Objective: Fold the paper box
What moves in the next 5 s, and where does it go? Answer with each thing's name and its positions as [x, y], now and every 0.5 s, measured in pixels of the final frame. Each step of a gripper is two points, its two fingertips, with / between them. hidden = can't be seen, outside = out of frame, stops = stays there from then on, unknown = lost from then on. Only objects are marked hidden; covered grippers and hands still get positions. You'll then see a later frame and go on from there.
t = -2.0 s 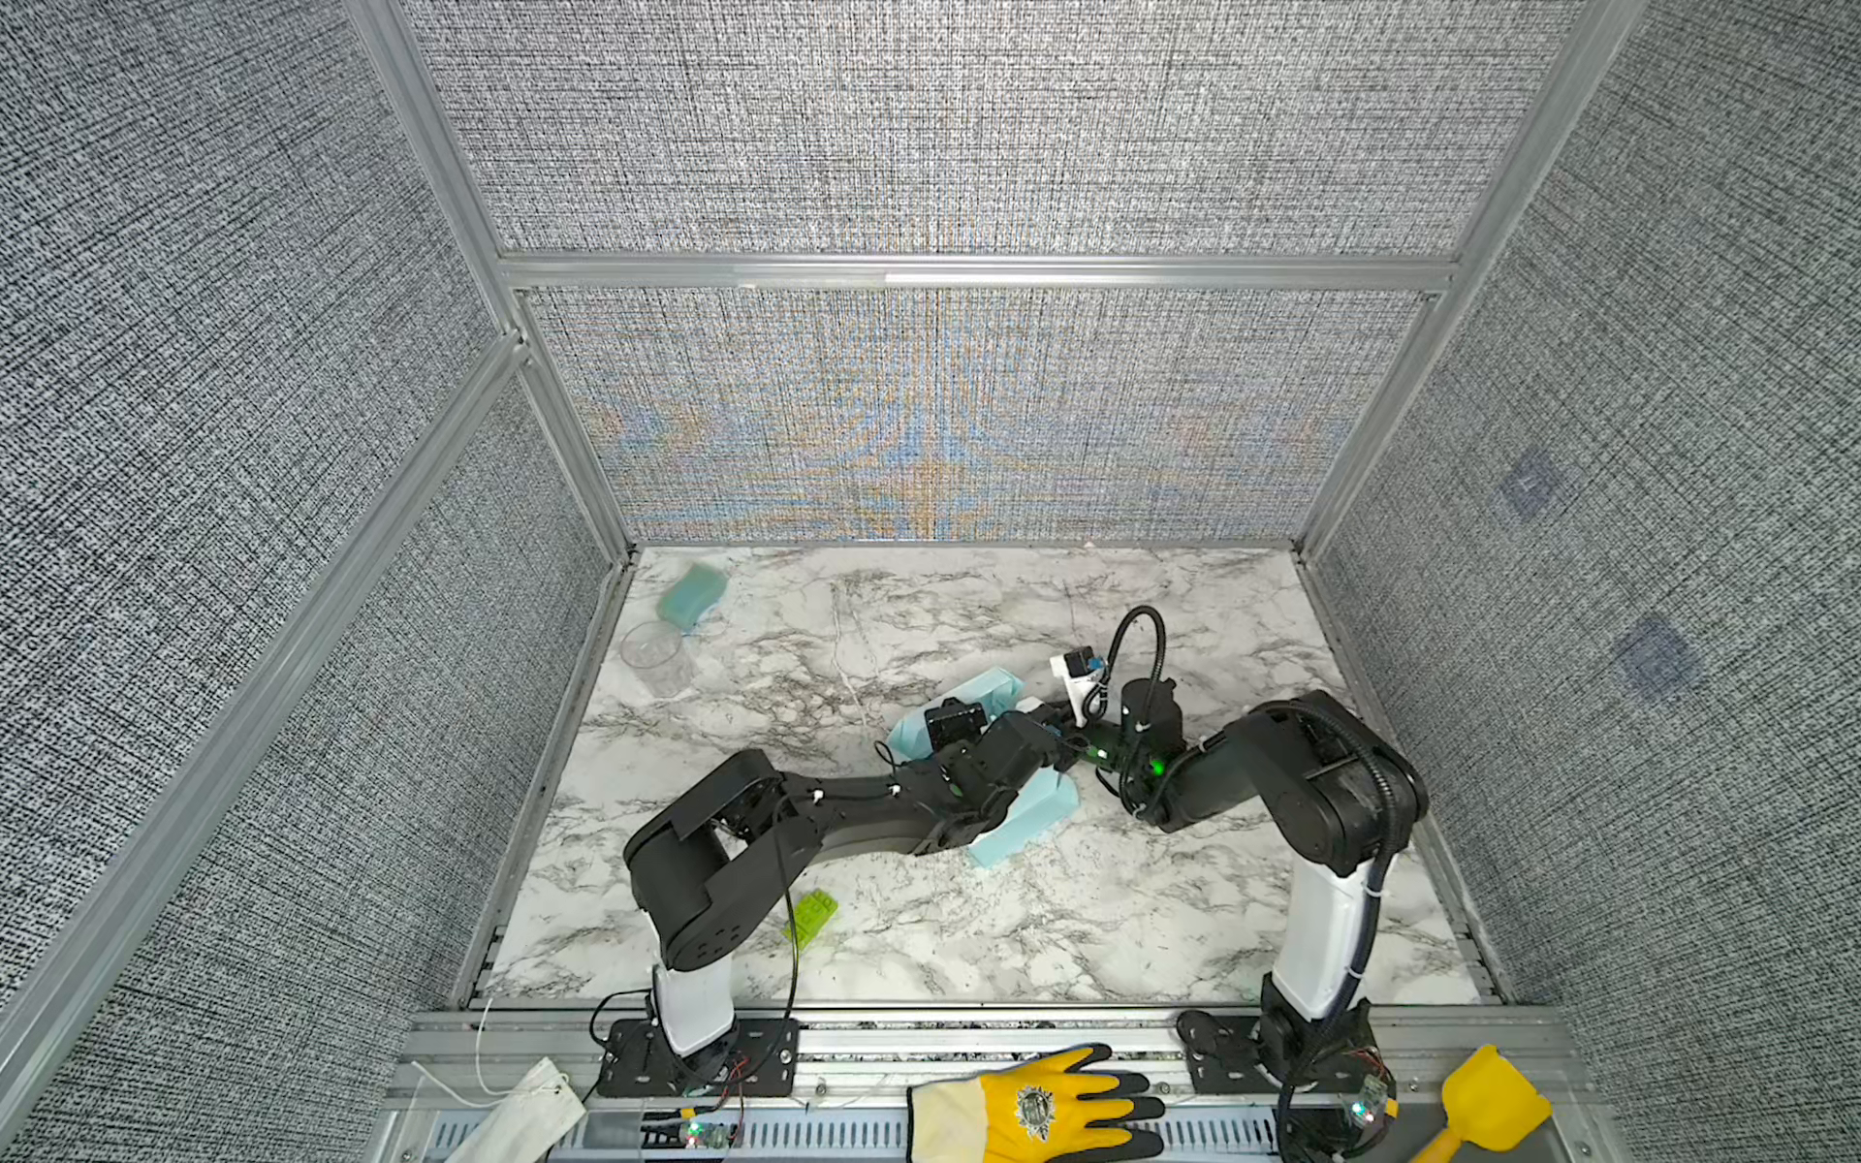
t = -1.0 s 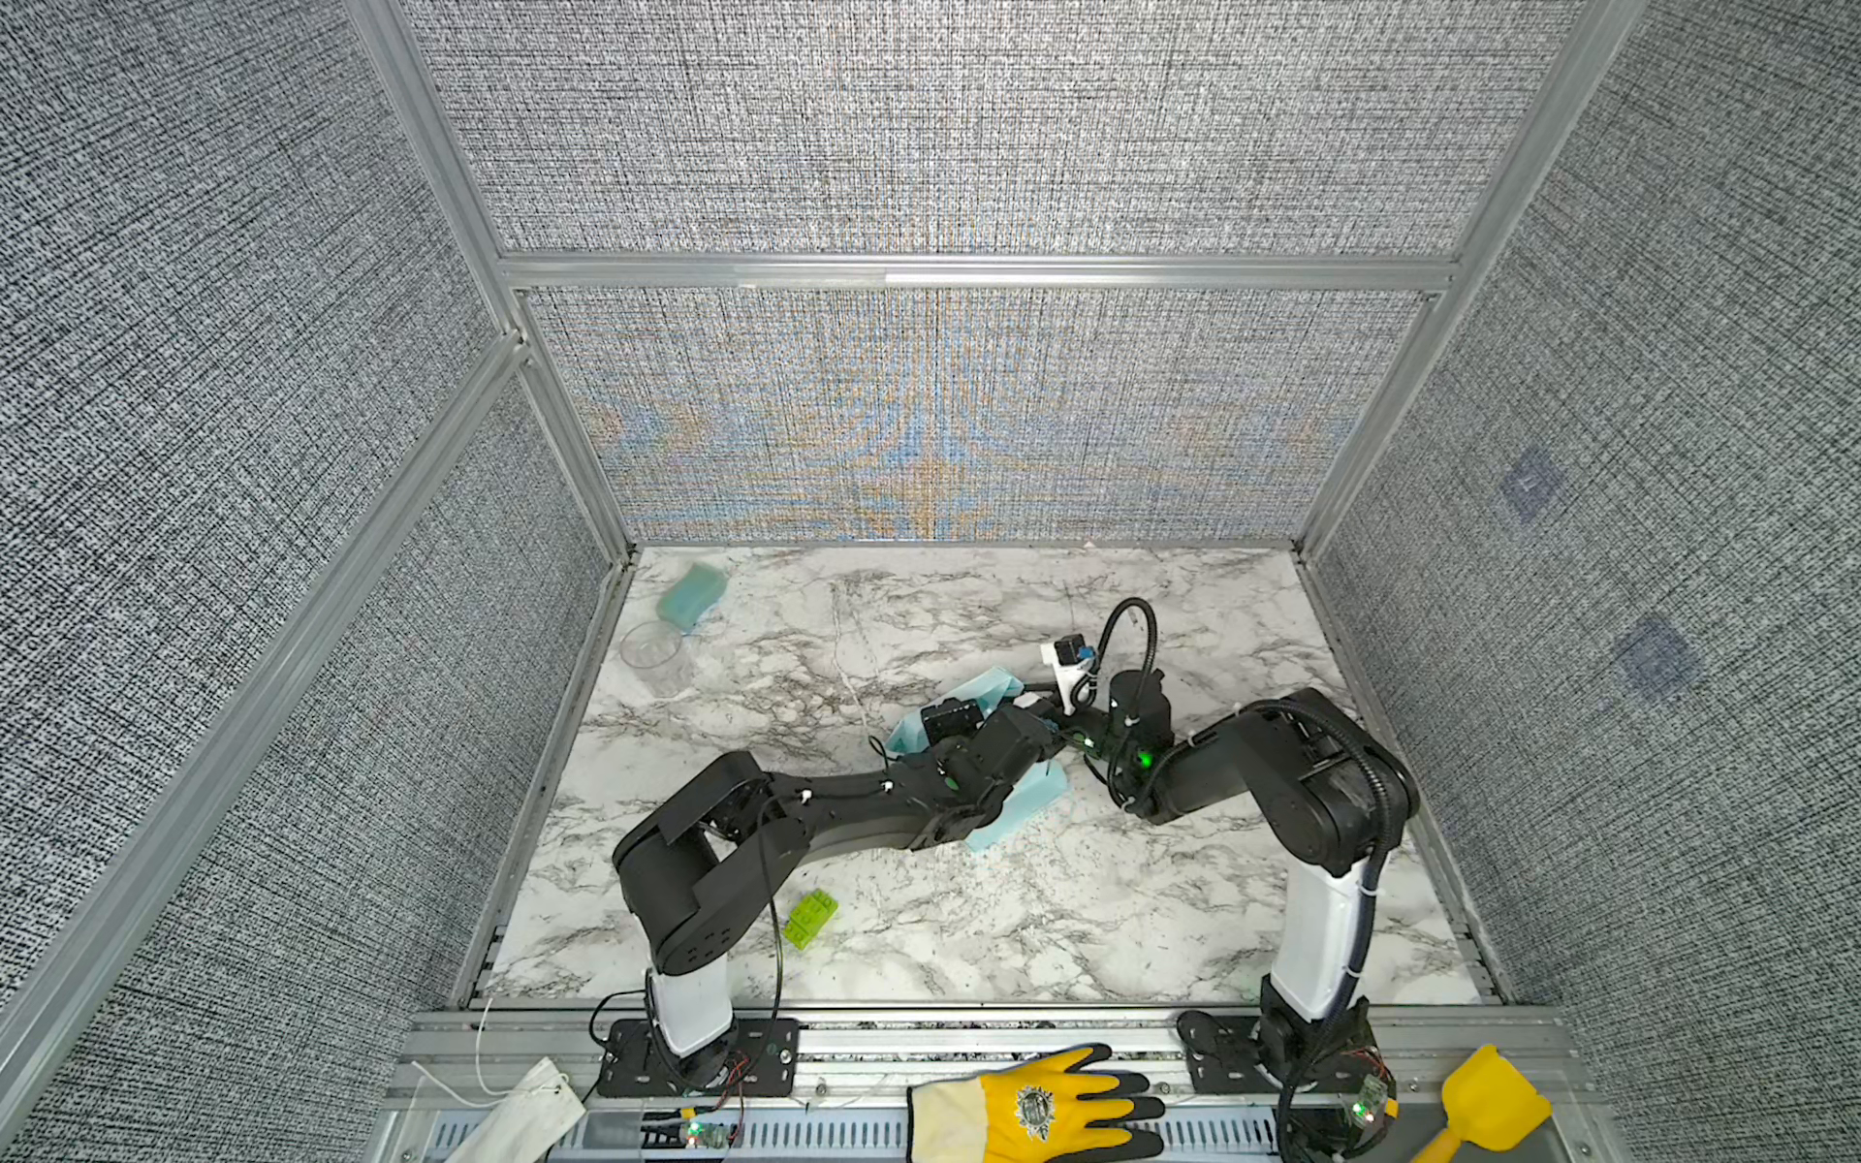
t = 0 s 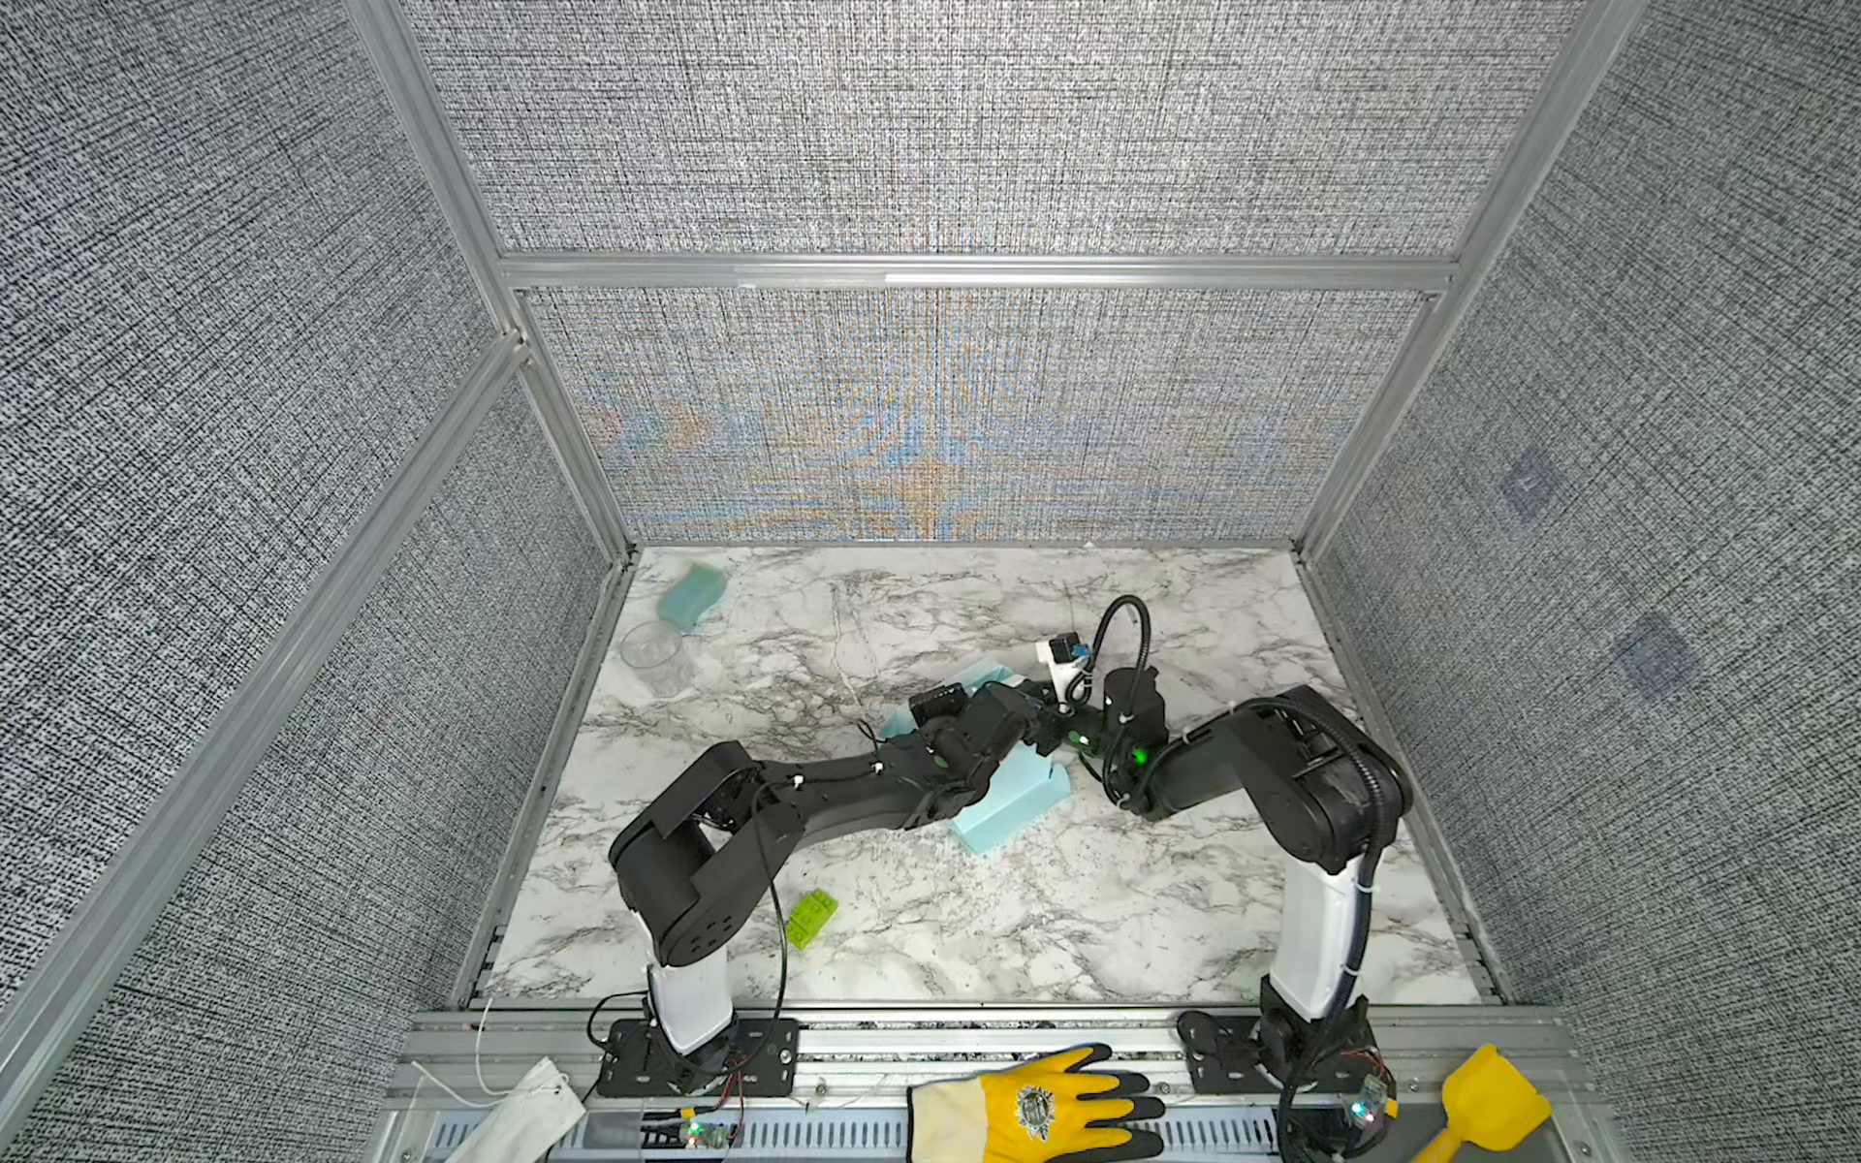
robot's right gripper: [993, 699]/[1009, 689] [992, 712]/[1015, 697] [1000, 711]/[1026, 696] [1010, 706]/[1037, 695] [1002, 696]/[1035, 685] [1020, 697]/[1038, 693] [1025, 700]/[1038, 696] [1032, 697]/[1054, 689] [1024, 704]/[1047, 695] [1011, 698]/[1034, 690] [1005, 692]/[1025, 685]

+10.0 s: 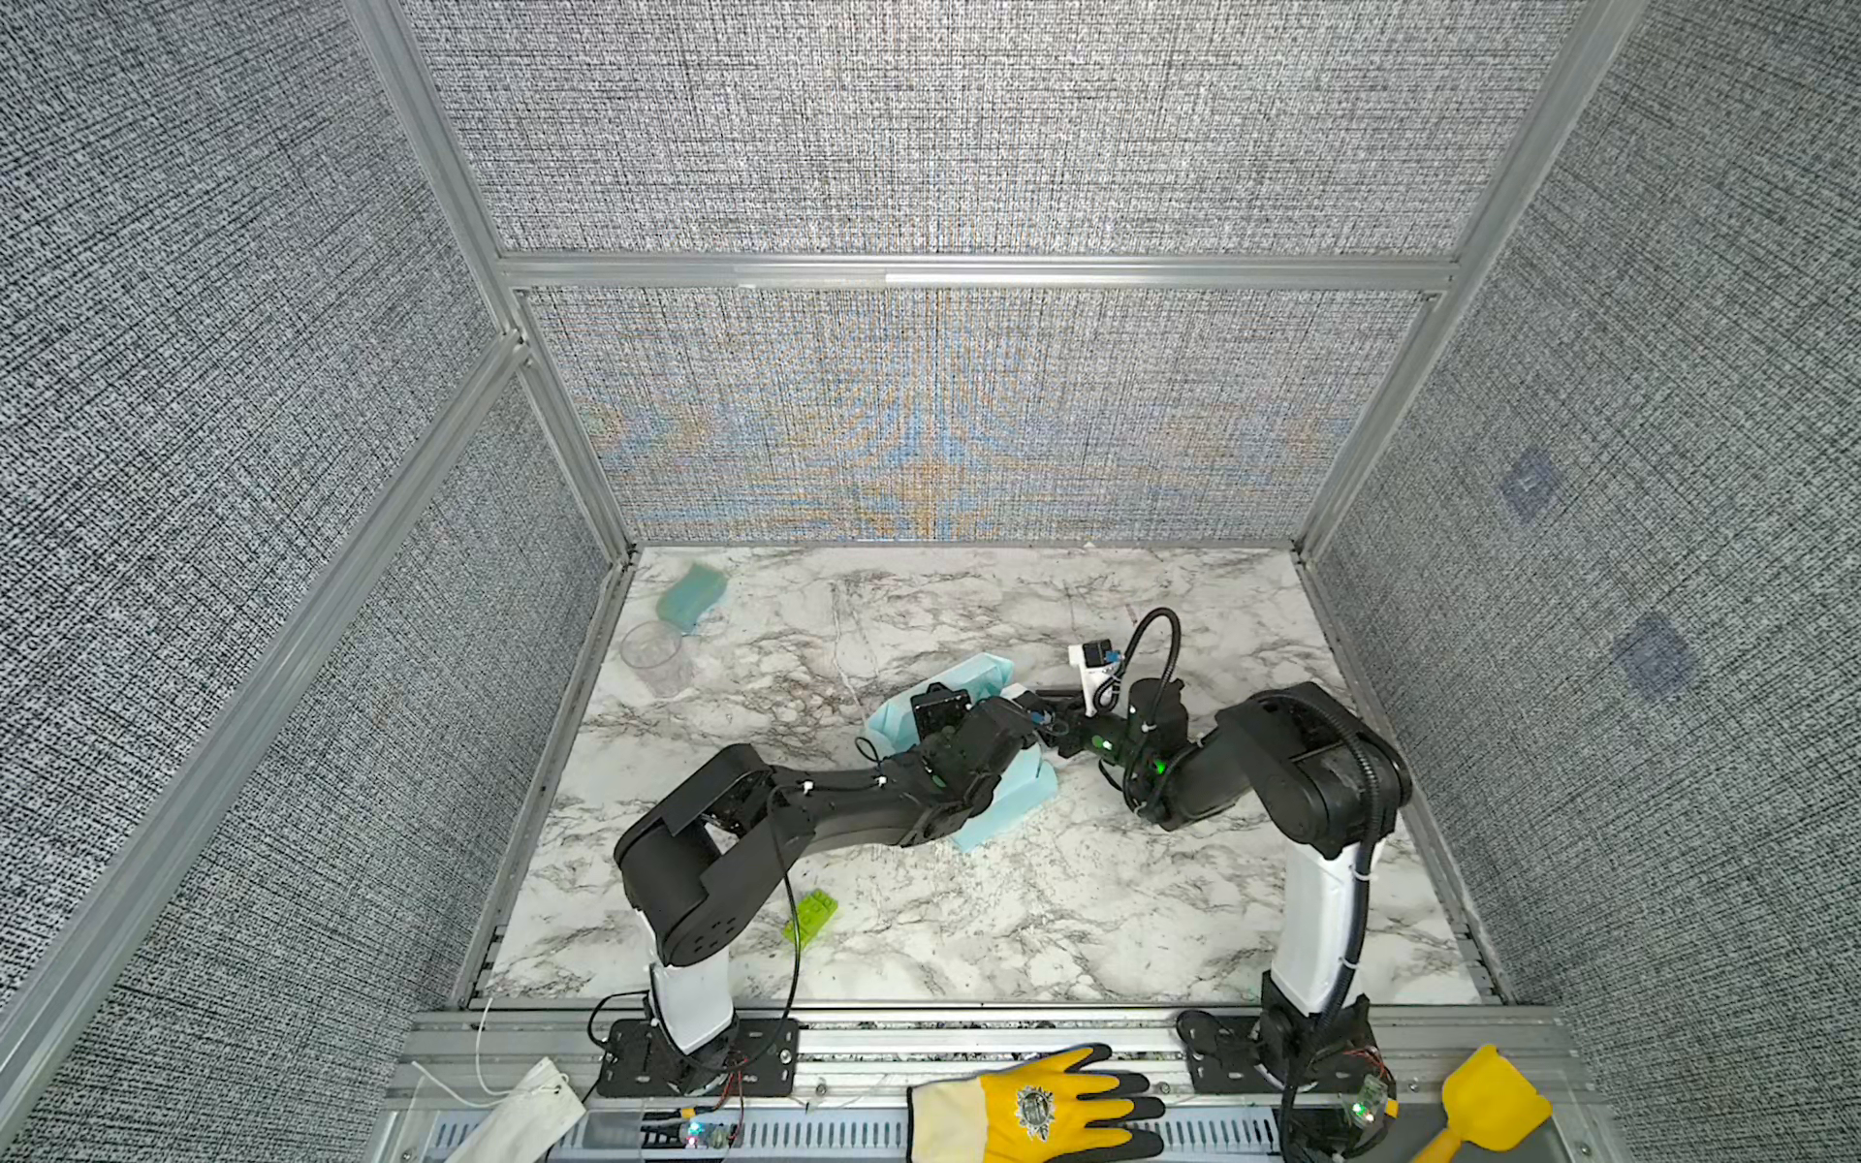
robot's right gripper: [1020, 700]/[1035, 694] [1000, 704]/[1016, 697] [992, 705]/[1009, 696] [988, 704]/[1004, 693] [982, 702]/[1000, 689] [985, 693]/[1005, 681] [992, 682]/[1014, 673] [1007, 677]/[1014, 675] stops

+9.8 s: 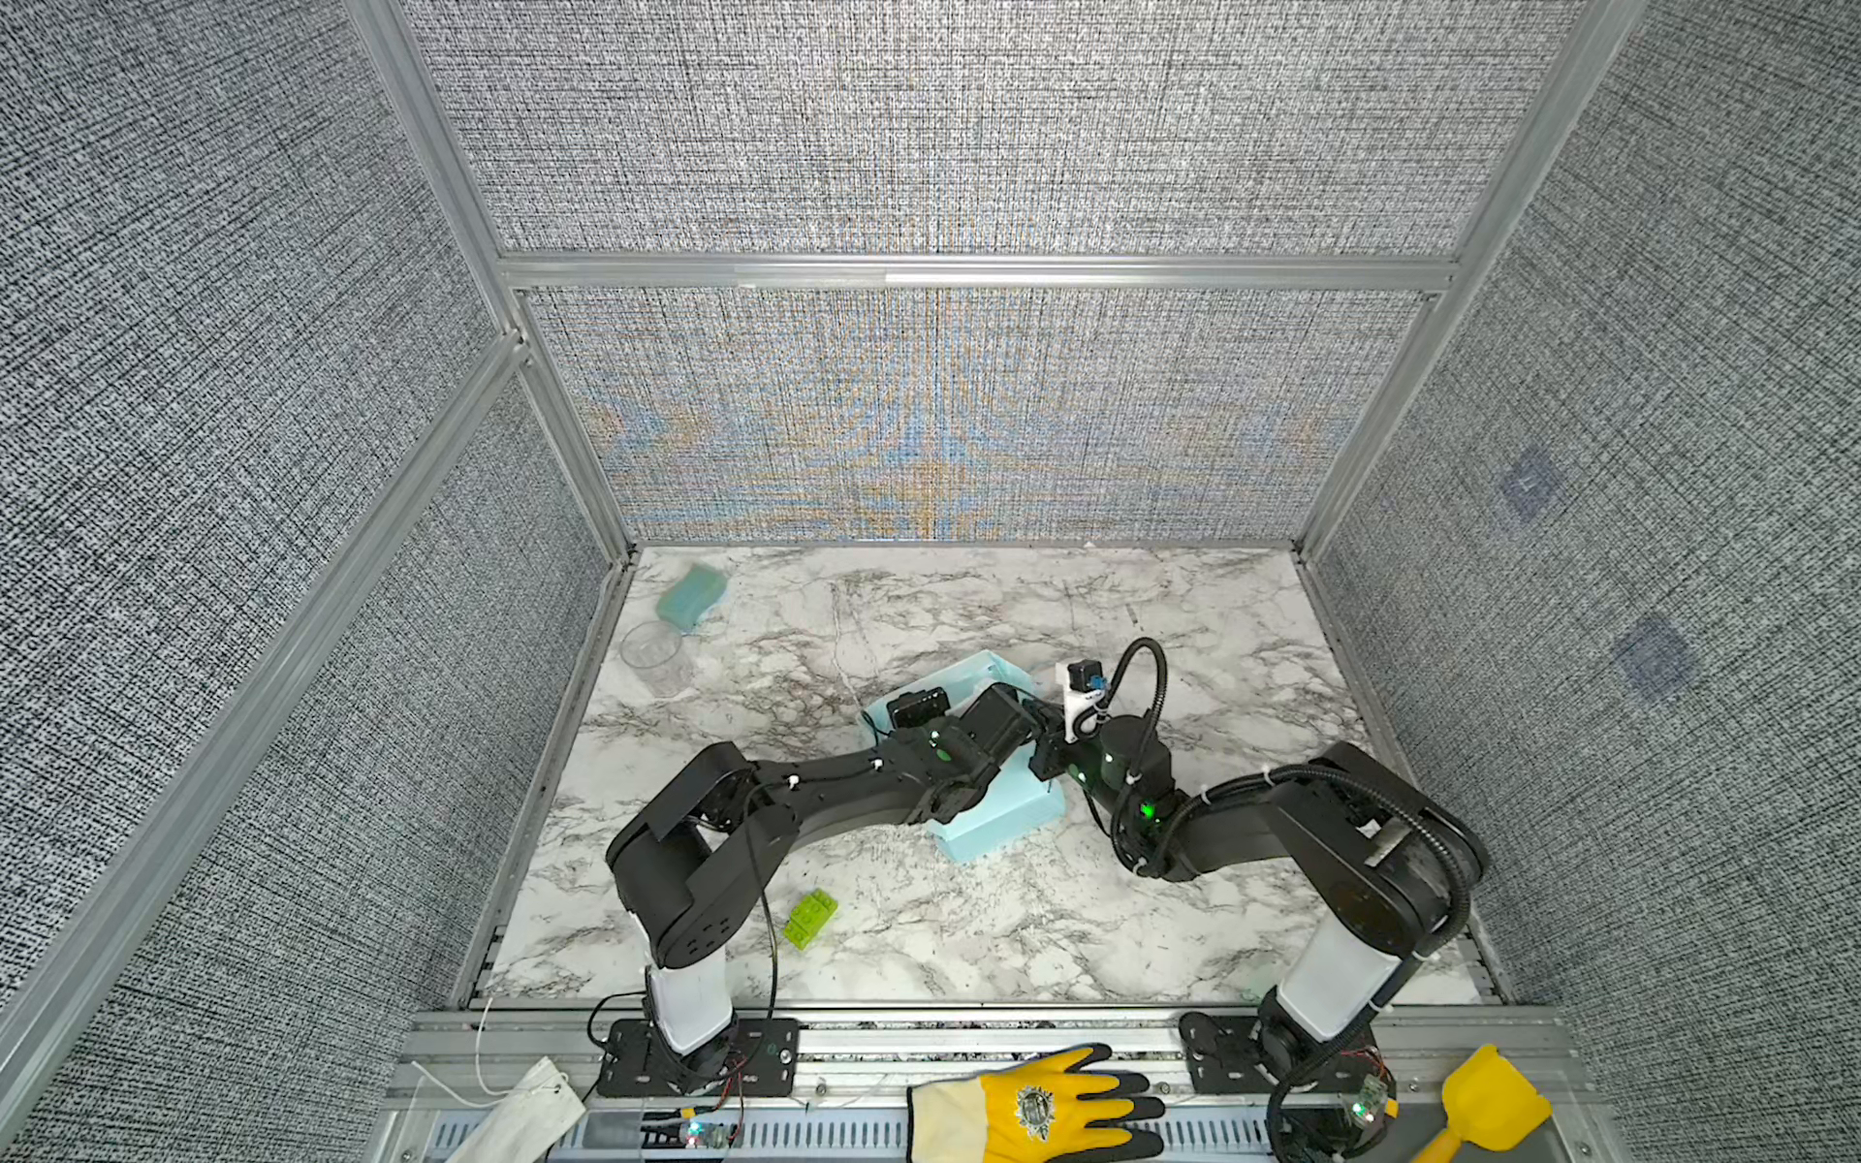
robot's right gripper: [1024, 703]/[1025, 703] [1001, 708]/[1016, 702] [1045, 687]/[1063, 680] [1023, 715]/[1037, 707] [1004, 722]/[1016, 710] [1002, 715]/[1018, 703] [1002, 704]/[1022, 691] [998, 700]/[1018, 685] [1002, 709]/[1028, 689] [1031, 703]/[1058, 686] [1031, 707]/[1058, 691]

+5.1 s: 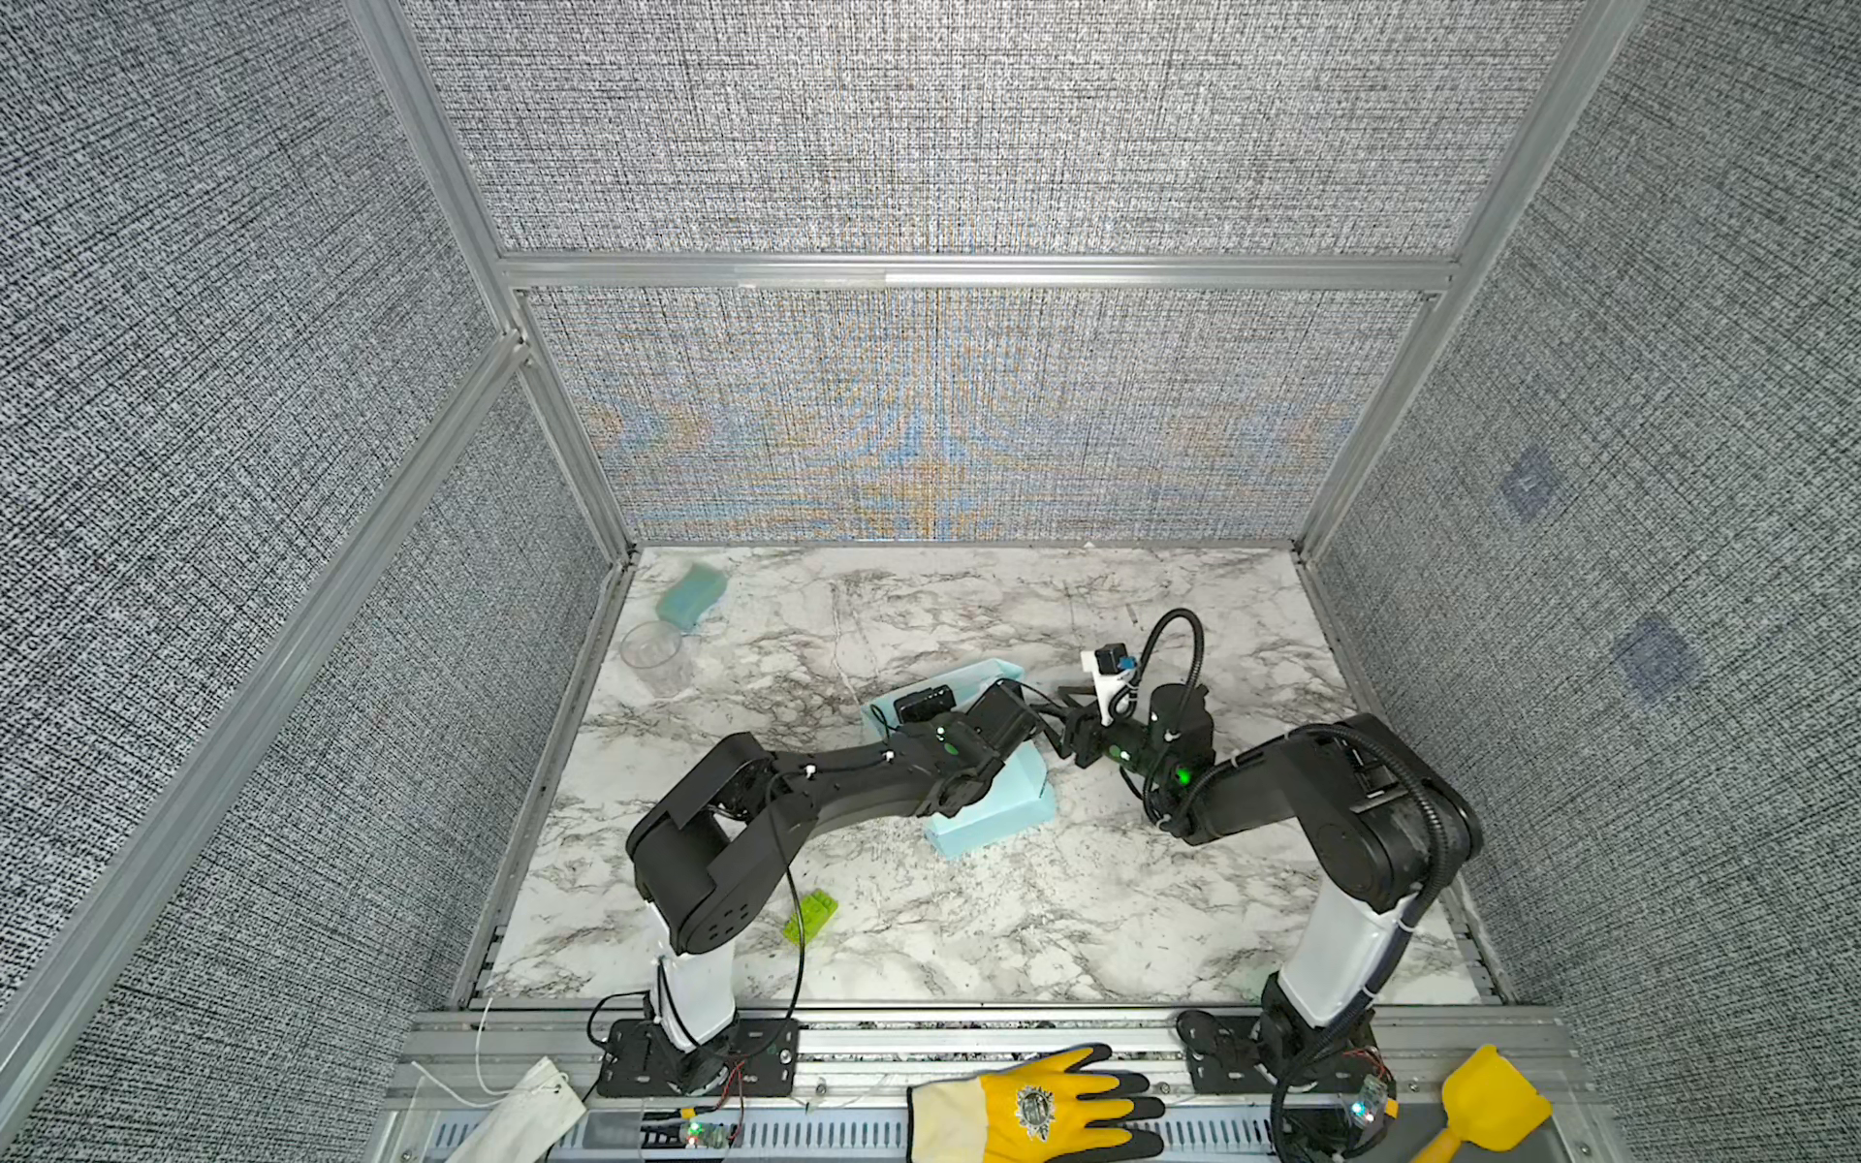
light blue paper box: [965, 759] [965, 759] [965, 759] [965, 759] [965, 759] [965, 759] [965, 759] [973, 783] [979, 795] [975, 781] [974, 768]
robot's right gripper: [1030, 707]/[1057, 692] [1015, 698]/[1040, 683] [995, 705]/[1016, 688] [991, 705]/[1012, 689] [1015, 706]/[1041, 687] [1026, 692]/[1049, 678] [996, 708]/[1015, 694] [990, 704]/[1010, 690] [1000, 708]/[1025, 689] [1045, 710]/[1066, 699] [1040, 698]/[1054, 690]

